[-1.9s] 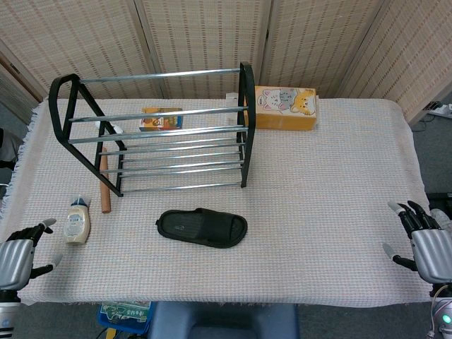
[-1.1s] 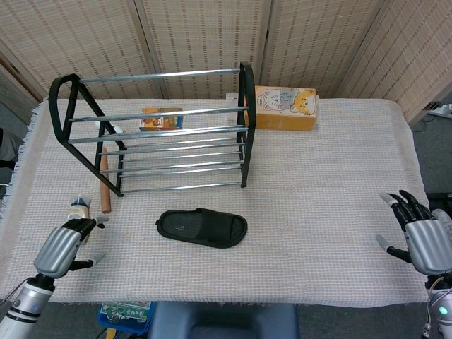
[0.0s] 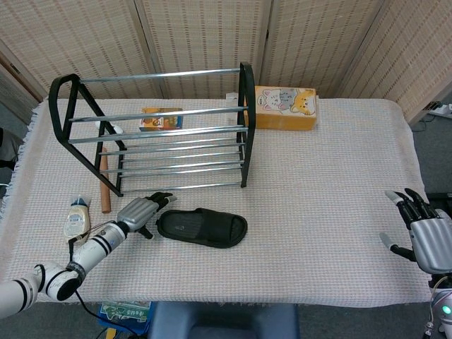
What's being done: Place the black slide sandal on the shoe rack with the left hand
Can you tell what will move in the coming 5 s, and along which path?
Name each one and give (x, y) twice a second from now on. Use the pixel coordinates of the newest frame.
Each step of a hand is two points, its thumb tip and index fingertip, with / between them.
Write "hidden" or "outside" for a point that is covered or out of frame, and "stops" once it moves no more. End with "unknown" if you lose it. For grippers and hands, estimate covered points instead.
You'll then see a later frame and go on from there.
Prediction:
black slide sandal: (202, 228) (202, 228) (208, 232) (210, 234) (210, 234) (210, 233) (214, 231) (216, 227) (213, 218) (186, 201) (182, 184)
left hand: (157, 239)/(176, 198) (162, 244)/(185, 206) (163, 258)/(190, 222) (166, 263)/(190, 221) (173, 264)/(193, 219) (185, 264)/(201, 220) (195, 258)/(208, 216) (201, 251)/(210, 211) (200, 243)/(203, 215) (176, 229)/(174, 201) (176, 209)/(169, 182)
right hand: (381, 233)/(386, 191) (384, 234)/(390, 192) (386, 235)/(393, 193) (388, 236)/(395, 194) (391, 237)/(399, 196) (395, 238)/(405, 197) (398, 239)/(409, 198) (401, 239)/(413, 198) (400, 238)/(412, 197) (395, 237)/(407, 196) (396, 237)/(407, 196)

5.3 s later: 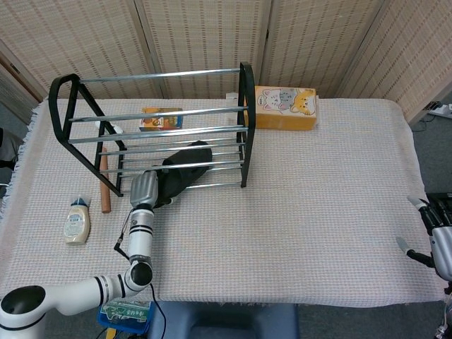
black slide sandal: (179, 174) (176, 167) (174, 167) (174, 167) (174, 167) (174, 167) (174, 167) (176, 167) (184, 165) (190, 163) (193, 163)
left hand: (177, 198)/(165, 172) (177, 190)/(162, 162) (176, 190)/(161, 159) (174, 193)/(162, 156) (165, 203)/(157, 160) (147, 219)/(144, 174) (133, 233)/(134, 189) (140, 232)/(141, 189) (156, 235)/(160, 192) (172, 237)/(181, 194) (175, 235)/(183, 190)
right hand: (397, 238)/(408, 196) (400, 239)/(412, 198) (402, 239)/(413, 198) (401, 238)/(413, 198) (402, 238)/(413, 198) (401, 238)/(412, 198) (399, 236)/(409, 196) (401, 237)/(412, 197) (403, 238)/(415, 199) (405, 239)/(418, 199) (408, 239)/(421, 199)

